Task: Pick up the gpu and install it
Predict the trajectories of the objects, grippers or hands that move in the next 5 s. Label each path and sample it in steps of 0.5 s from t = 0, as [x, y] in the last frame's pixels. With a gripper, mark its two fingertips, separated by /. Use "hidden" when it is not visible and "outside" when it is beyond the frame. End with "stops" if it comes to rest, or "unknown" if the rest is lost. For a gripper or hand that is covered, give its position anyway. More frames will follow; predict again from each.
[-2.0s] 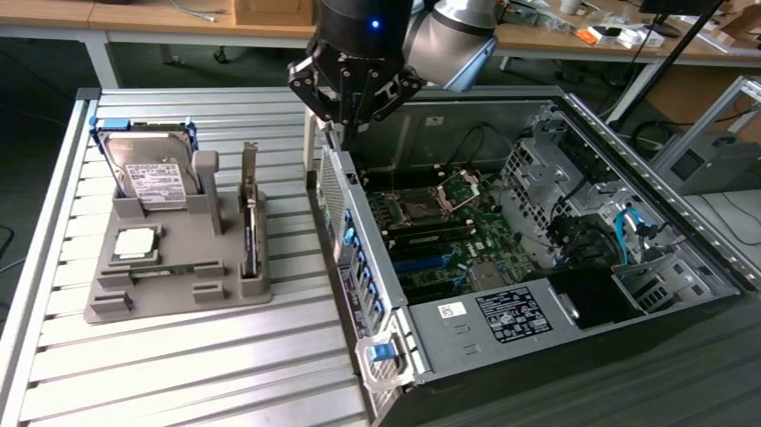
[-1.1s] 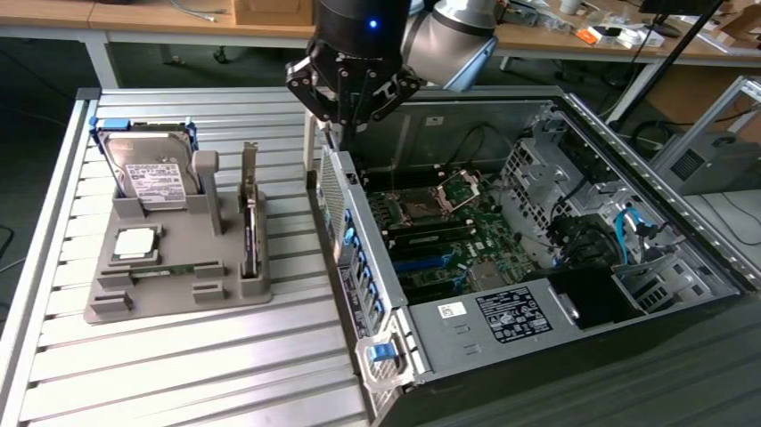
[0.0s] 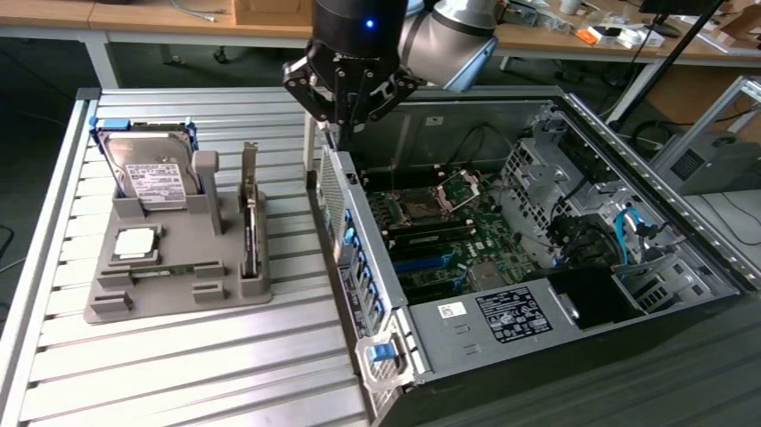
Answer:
gripper: [342, 144]/[342, 144] [341, 144]/[340, 144] [339, 144]/[339, 144] [338, 144]/[337, 144] [336, 144]/[336, 144] [334, 144]/[334, 144] [331, 145]/[330, 145] [327, 145]/[327, 145] stops

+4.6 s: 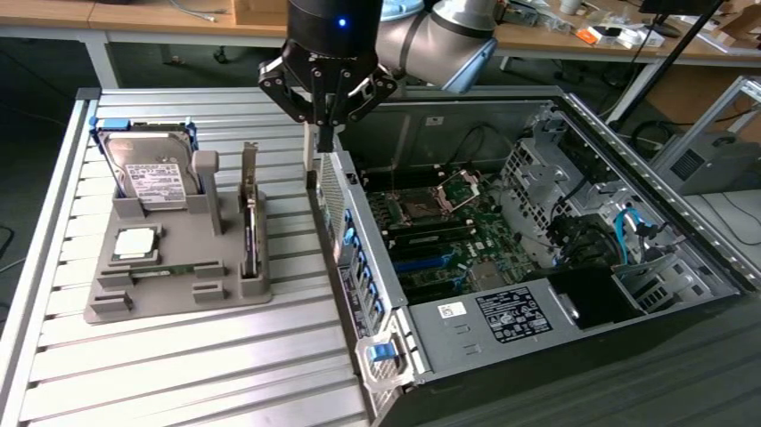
gripper: [323, 145]/[322, 145] [321, 145]/[320, 145] [319, 145]/[318, 145] [317, 145]/[317, 145] [316, 145]/[316, 145] [315, 145]/[314, 145] [313, 145]/[313, 146] [312, 146]/[311, 146] [309, 146]/[309, 146] stops

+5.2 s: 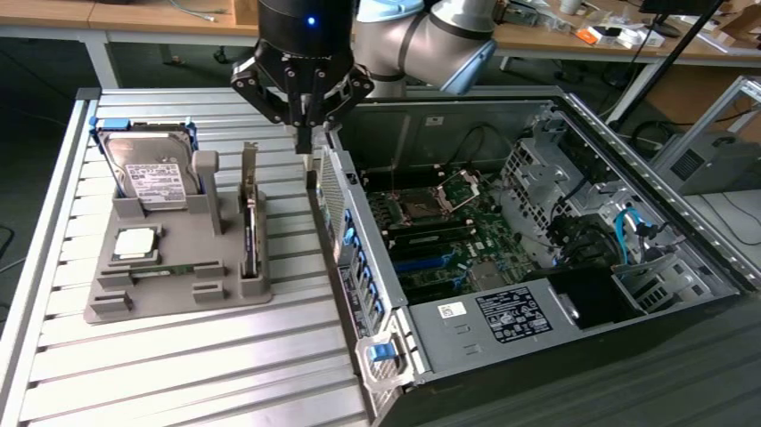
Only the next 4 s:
gripper: [302, 146]/[301, 146] [298, 146]/[297, 146] [294, 147]/[293, 147] [290, 147]/[290, 147] [286, 147]/[286, 147] [283, 147]/[282, 147] [278, 147]/[277, 147] [274, 148]/[273, 148] [270, 148]/[269, 148]

